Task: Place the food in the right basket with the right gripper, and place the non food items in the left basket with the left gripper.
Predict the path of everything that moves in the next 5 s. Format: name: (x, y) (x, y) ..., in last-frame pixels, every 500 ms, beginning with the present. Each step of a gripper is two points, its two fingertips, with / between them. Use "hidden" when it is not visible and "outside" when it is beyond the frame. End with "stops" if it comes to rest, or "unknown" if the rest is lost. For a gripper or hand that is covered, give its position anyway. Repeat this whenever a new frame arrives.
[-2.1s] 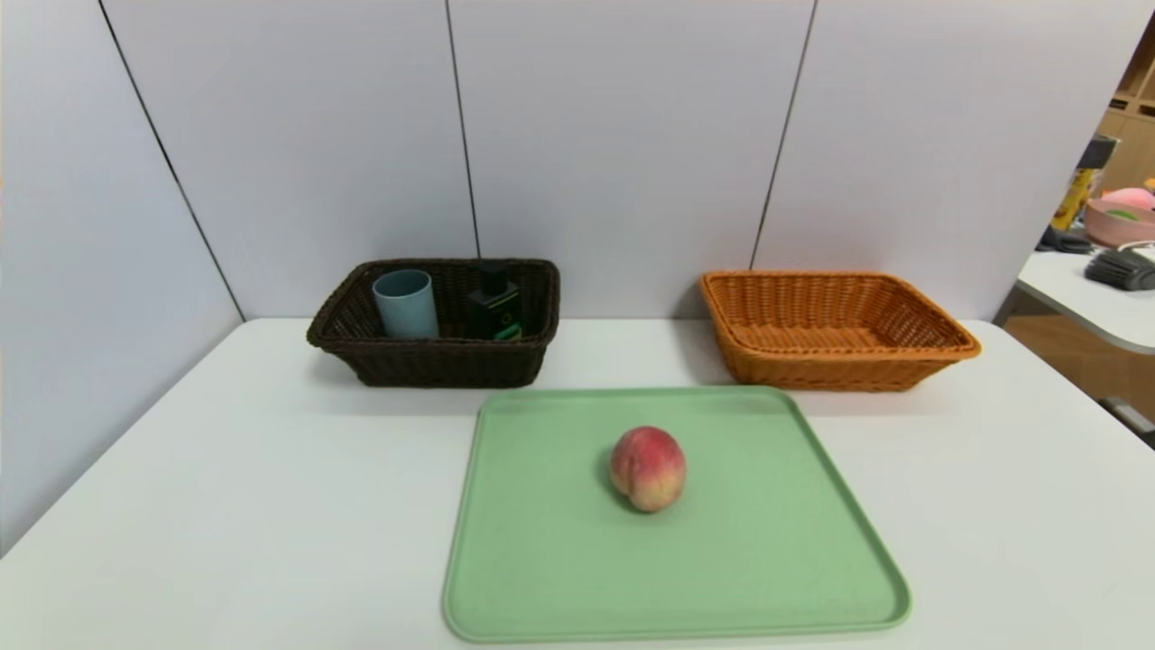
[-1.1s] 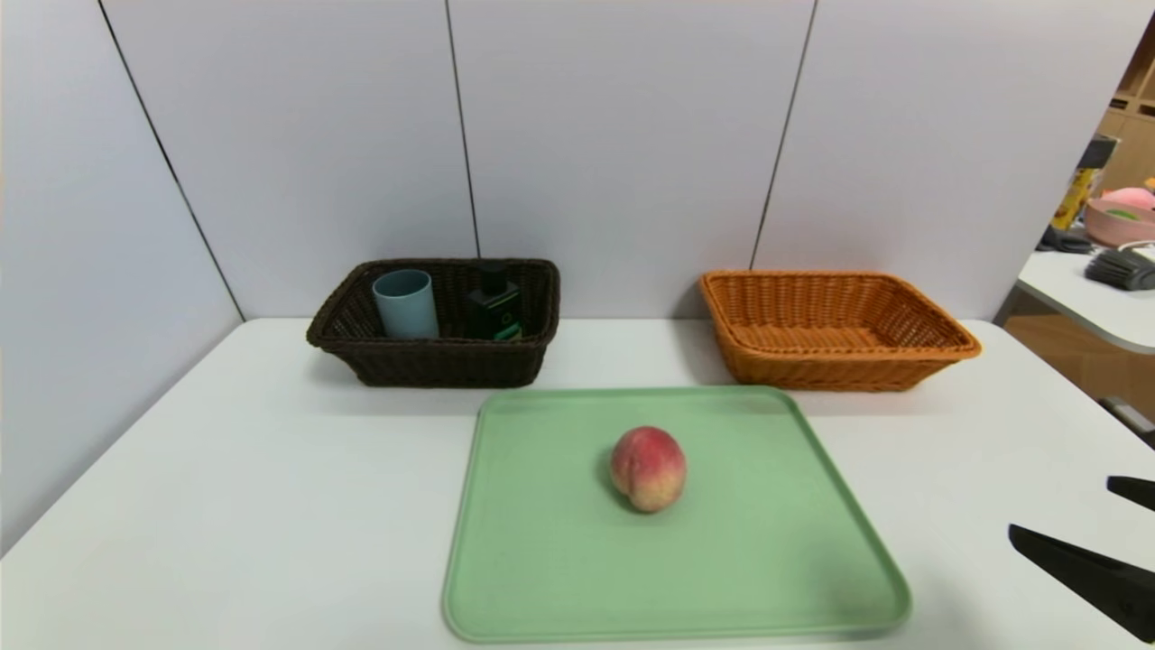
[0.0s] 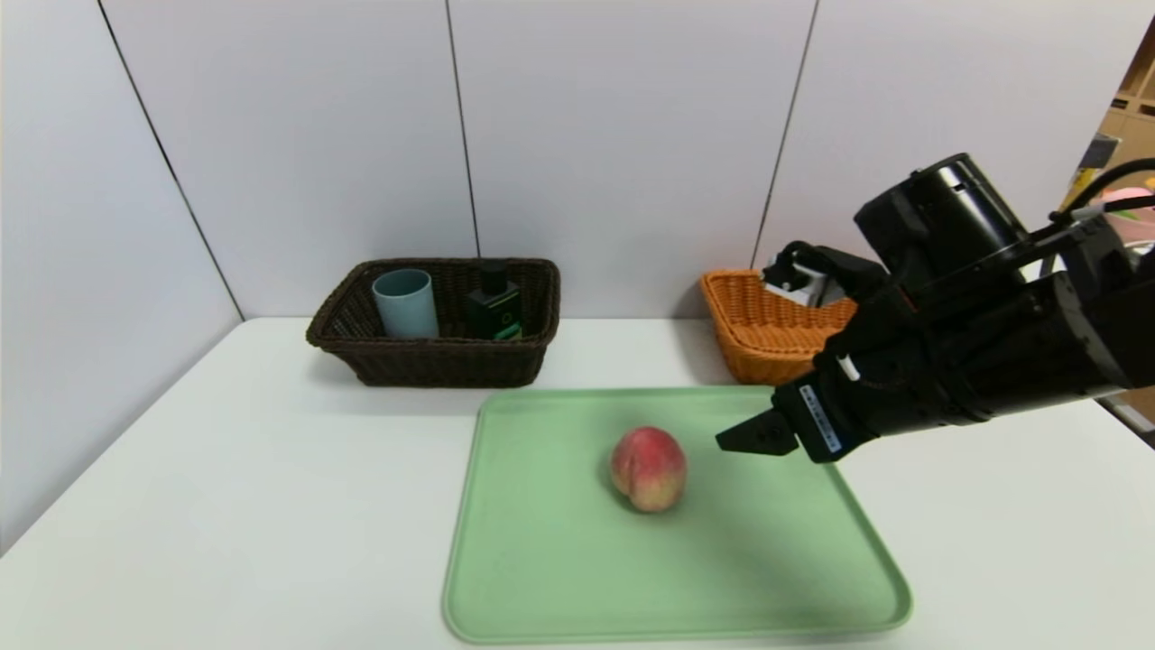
peach: (648, 468) (648, 468) (648, 468) (648, 468) (648, 468) (649, 467) (652, 466) (697, 392) (756, 311) (781, 294) (785, 312)
robot's right gripper: (723, 443)/(796, 399) (650, 451)/(722, 410) (623, 481)/(693, 435) (613, 491)/(681, 446) (609, 494)/(676, 450) (621, 488)/(667, 457) (623, 484)/(667, 455) (663, 410)/(709, 388) (733, 302)/(780, 293) (763, 301)/(808, 297) (766, 321)/(809, 318)

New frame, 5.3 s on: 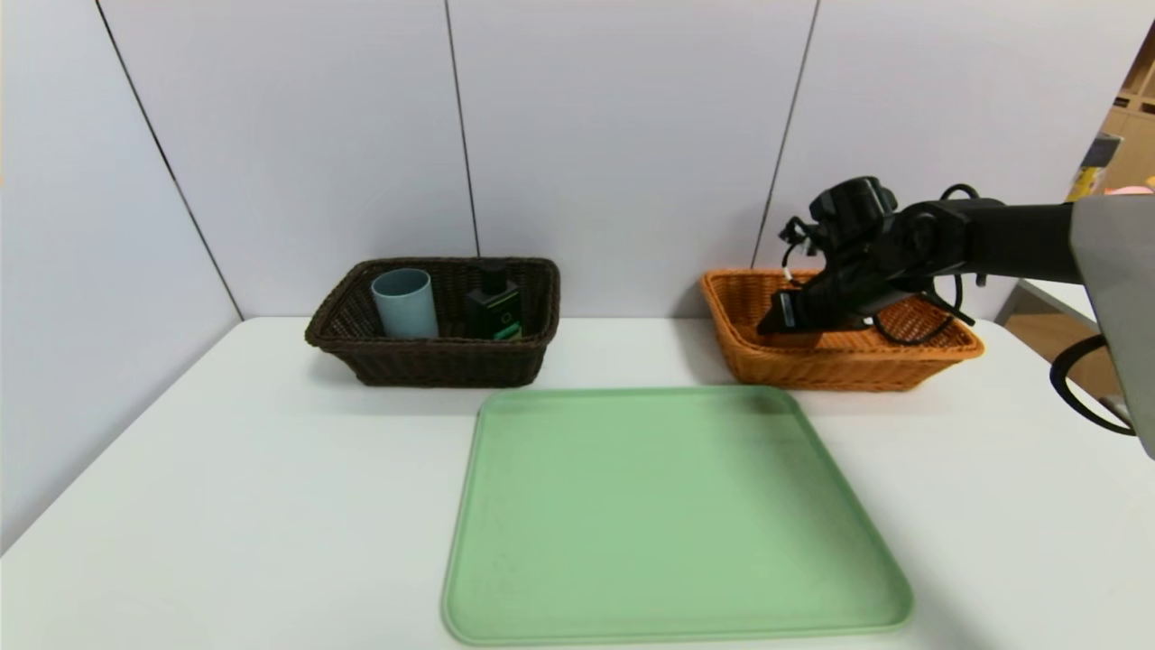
robot's right gripper: (767, 331)/(810, 328) (761, 333)/(813, 330) (762, 322)/(824, 318) (816, 300)/(896, 295) (987, 350)/(1102, 341) outside outside outside outside stops

